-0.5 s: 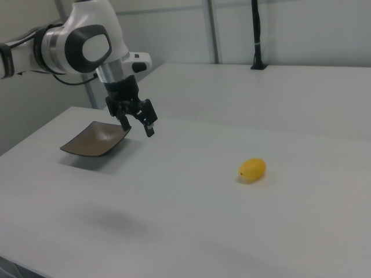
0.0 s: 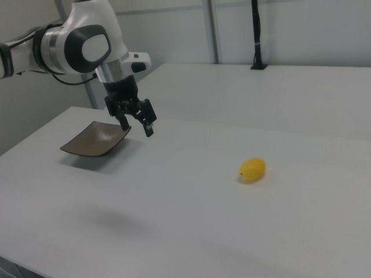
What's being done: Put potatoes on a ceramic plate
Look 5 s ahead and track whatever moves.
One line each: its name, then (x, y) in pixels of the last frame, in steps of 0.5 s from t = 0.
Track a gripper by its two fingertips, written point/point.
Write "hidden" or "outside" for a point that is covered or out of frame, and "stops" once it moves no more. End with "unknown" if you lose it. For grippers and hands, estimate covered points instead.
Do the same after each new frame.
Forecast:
yellow potato: (253, 170) (253, 170) (253, 170) (253, 170) (253, 170) (254, 170) (254, 171) (255, 166) (255, 160) (231, 152) (185, 144)
gripper: (150, 135)/(128, 130) (157, 134)/(135, 128) (198, 136)/(177, 129) (238, 141)/(217, 131) (259, 151)/(238, 141) (269, 166)/(248, 156) (271, 173)/(250, 163) (269, 173)/(254, 166) (271, 168)/(256, 162) (255, 151)/(241, 144) (200, 146)/(188, 140)

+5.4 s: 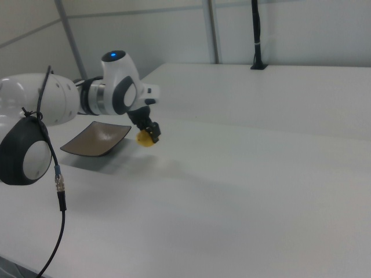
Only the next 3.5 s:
yellow potato: (147, 137) (123, 138) (100, 140) (91, 140) stops
gripper: (156, 142)/(146, 135) (122, 137)/(113, 130) (110, 138)/(99, 129) (109, 132)/(95, 121) (108, 141)/(93, 134) (115, 150)/(94, 148) (142, 152)/(120, 147) (154, 145)/(132, 139)

